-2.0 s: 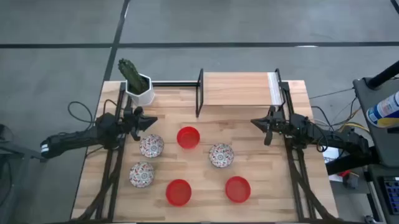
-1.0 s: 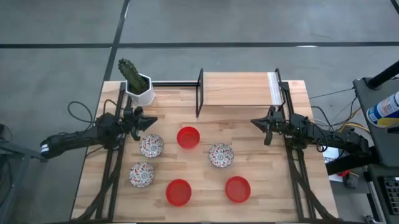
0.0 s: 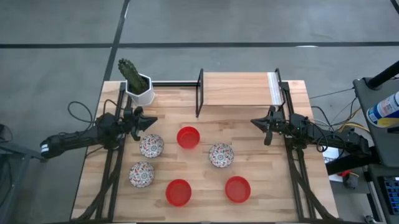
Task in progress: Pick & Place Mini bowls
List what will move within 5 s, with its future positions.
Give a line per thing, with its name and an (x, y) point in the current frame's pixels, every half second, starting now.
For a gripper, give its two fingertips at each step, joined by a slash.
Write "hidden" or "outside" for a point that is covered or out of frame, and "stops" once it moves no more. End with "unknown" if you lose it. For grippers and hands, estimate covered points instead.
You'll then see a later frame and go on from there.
floral patterned mini bowl: (221, 156) (221, 156) (221, 156) (221, 156) (221, 156) (221, 156) (221, 156) (221, 156) (224, 147) (232, 123) (250, 91)
robot's right gripper: (250, 121)/(251, 121) (250, 123)/(250, 123) (250, 122)/(250, 122) (245, 130)/(245, 130) (229, 147)/(232, 145) (226, 149)/(232, 145) (227, 149)/(231, 146) (228, 150)/(228, 150) (227, 145)/(228, 145) (242, 120)/(242, 120) (262, 91)/(262, 91)

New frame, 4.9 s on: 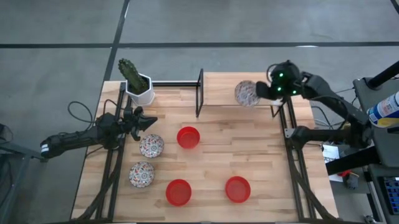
floral patterned mini bowl: (247, 93) (260, 83) (262, 82) (264, 81) (264, 83) (266, 85) (266, 85) (266, 85) hidden (266, 85) (266, 85)
robot's right gripper: (257, 95)/(258, 95) (269, 85)/(269, 85) (271, 86)/(271, 86) (273, 86)/(273, 86) (274, 90)/(274, 90) (274, 90)/(276, 91) (273, 85)/(279, 88) (266, 90)/(271, 91) (242, 99)/(247, 99) (229, 114)/(233, 112) (225, 119)/(228, 117)

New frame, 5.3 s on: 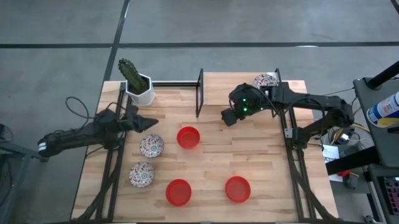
floral patterned mini bowl: (152, 146) (152, 146) (152, 146) (152, 146) (158, 136) (164, 125) (171, 114) (174, 97) (172, 90) (172, 88) (174, 88)
robot's left gripper: (159, 122)/(158, 121) (151, 127)/(155, 129) (152, 133)/(156, 137) (151, 133)/(155, 137) (150, 137)/(152, 139) (157, 133)/(157, 133) (165, 107)/(165, 107) (167, 88)/(167, 88) (161, 80)/(161, 80) (161, 79)/(162, 79) (166, 80)/(166, 80)
robot's right gripper: (222, 119)/(225, 118) (219, 122)/(221, 121) (217, 123)/(220, 122) (217, 123)/(219, 122) (217, 123)/(219, 122) (216, 121)/(218, 120) (204, 106)/(208, 105) (189, 105)/(193, 102) (185, 96)/(189, 94) (185, 86)/(188, 84) (185, 84)/(188, 82)

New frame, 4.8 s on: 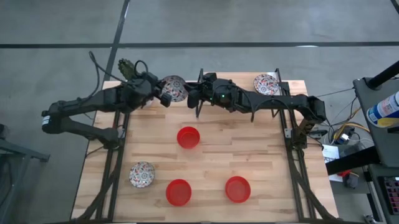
floral patterned mini bowl: (174, 88) (175, 86) (176, 85) (174, 85) (177, 86) (195, 85) (233, 76) (254, 73) (262, 73) (263, 79) (264, 83)
robot's left gripper: (165, 81)/(165, 81) (166, 78)/(166, 78) (167, 75)/(169, 77) (165, 69)/(168, 71) (159, 60)/(162, 62) (154, 61)/(157, 63) (161, 69)/(163, 71) (162, 71)/(164, 73) stops
robot's right gripper: (185, 85)/(188, 83) (186, 84)/(187, 83) (186, 84)/(186, 84) (184, 83)/(184, 83) (183, 84)/(183, 84) (205, 83)/(205, 83) (244, 77)/(244, 77) (267, 75)/(267, 75) (273, 76)/(273, 76) (273, 84)/(273, 84) (274, 87)/(274, 87)

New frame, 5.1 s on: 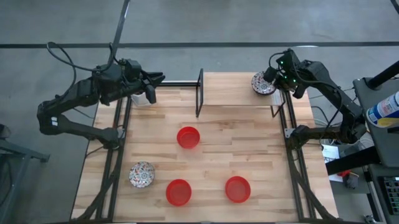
floral patterned mini bowl: (142, 175) (142, 175) (142, 175) (142, 175) (142, 175) (142, 175) (142, 175) (143, 174) (148, 170) (152, 167) (166, 147)
robot's left gripper: (162, 73)/(164, 75) (162, 73)/(164, 75) (161, 87)/(163, 89) (148, 125)/(149, 127) (142, 146)/(143, 148) (141, 161)/(142, 164) (141, 160)/(142, 162) (142, 162)/(142, 164) (141, 164)/(142, 166) (147, 161)/(147, 161) (164, 143)/(164, 143)
robot's right gripper: (275, 87)/(275, 87) (274, 87)/(277, 89) (267, 80)/(270, 81) (246, 72)/(248, 72) (239, 68)/(240, 68) (238, 71)/(239, 70) (238, 71)/(239, 70) (238, 71)/(239, 70) (238, 71)/(238, 71) (234, 76)/(235, 76) (218, 97)/(219, 96)

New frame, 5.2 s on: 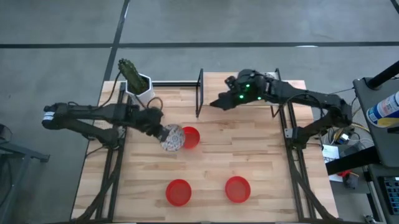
floral patterned mini bowl: (172, 138) (178, 126) (183, 123) (188, 122) (191, 125) (199, 122) (215, 106) (237, 86) (251, 78) (258, 78) (265, 78)
robot's left gripper: (166, 132)/(166, 132) (172, 118)/(172, 118) (176, 116)/(176, 116) (181, 116)/(181, 116) (184, 112)/(186, 113) (187, 100)/(191, 104) (183, 96)/(187, 100) stops
robot's right gripper: (209, 105)/(212, 105) (195, 122)/(199, 121) (193, 121)/(197, 120) (197, 122)/(200, 121) (199, 122)/(199, 122) (204, 124)/(204, 124) (221, 103)/(221, 103) (243, 86)/(243, 86) (265, 79)/(265, 79) (275, 79)/(275, 79) (273, 83)/(273, 83)

